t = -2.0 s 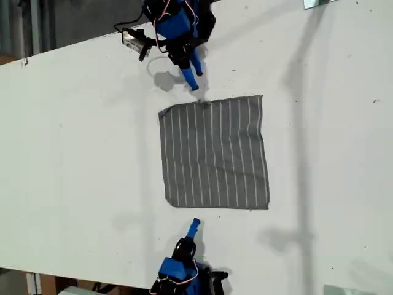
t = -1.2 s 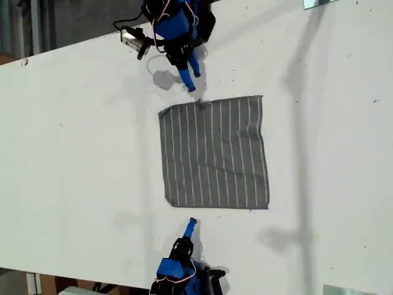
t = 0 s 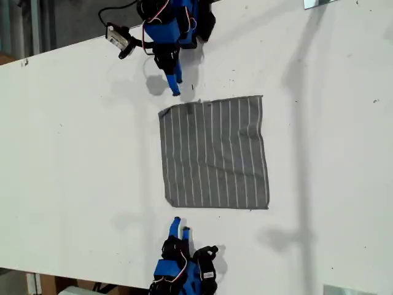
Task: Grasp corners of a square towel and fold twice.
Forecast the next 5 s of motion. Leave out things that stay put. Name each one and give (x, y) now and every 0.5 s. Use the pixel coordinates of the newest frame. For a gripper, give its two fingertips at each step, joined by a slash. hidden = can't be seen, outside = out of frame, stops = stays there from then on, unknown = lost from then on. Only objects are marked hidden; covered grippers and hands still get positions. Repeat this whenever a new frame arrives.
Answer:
robot's left gripper: (187, 225)/(182, 218) (188, 228)/(186, 222) (205, 223)/(206, 215) (210, 220)/(211, 212) (211, 220)/(212, 213) (222, 216)/(225, 207) (246, 203)/(251, 194) (255, 208)/(263, 199) (261, 200)/(269, 192) (262, 199)/(270, 191) (265, 196)/(270, 191)
robot's right gripper: (176, 87)/(180, 77) (205, 97)/(199, 80) (244, 86)/(233, 70) (253, 98)/(241, 83) (247, 100)/(241, 92) (247, 101)/(247, 100) stops

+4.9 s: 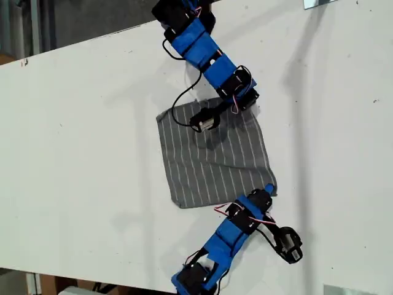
gray striped towel: (215, 152) (213, 152) (210, 154) (200, 154) (187, 154) (183, 155) stops
robot's left gripper: (265, 196)/(273, 188) (264, 196)/(265, 196) (256, 200)/(256, 200) (215, 194)/(215, 193) (184, 196)/(184, 195) (171, 203)/(171, 203) (185, 208)/(185, 208) (190, 209)/(191, 204) (188, 210)/(193, 195) (180, 223)/(183, 209) (184, 236)/(184, 224)
robot's right gripper: (249, 100)/(248, 99) (250, 99)/(250, 99) (236, 100)/(236, 100) (200, 111)/(200, 111) (172, 110)/(172, 110) (169, 109)/(169, 109) (184, 102)/(184, 102) (188, 97)/(187, 94) (182, 97)/(177, 81) (178, 99)/(172, 84) (180, 111)/(177, 106)

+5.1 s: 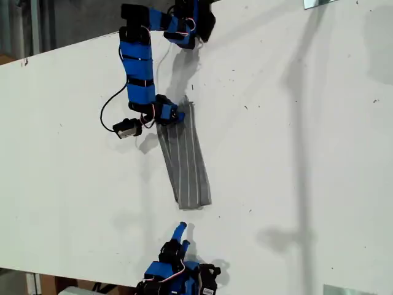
gray striped towel: (184, 155) (176, 125) (166, 108) (166, 120) (165, 125) (164, 128) stops
robot's left gripper: (186, 237)/(185, 225) (189, 237)/(188, 225) (190, 234)/(189, 223) (191, 234)/(190, 223) (189, 232)/(188, 222) (189, 232)/(188, 222) (189, 231)/(188, 221) (189, 231)/(188, 221) (190, 226)/(188, 218) (193, 226)/(193, 218) (193, 225)/(196, 221)
robot's right gripper: (180, 109)/(180, 108) (173, 83)/(173, 82) (159, 70)/(160, 70) (148, 89)/(148, 89) (153, 133)/(153, 132) (157, 135)/(154, 123) (155, 121)/(151, 105) (187, 89)/(187, 76) (200, 81)/(200, 72) (206, 76)/(206, 66) (203, 77)/(202, 68)

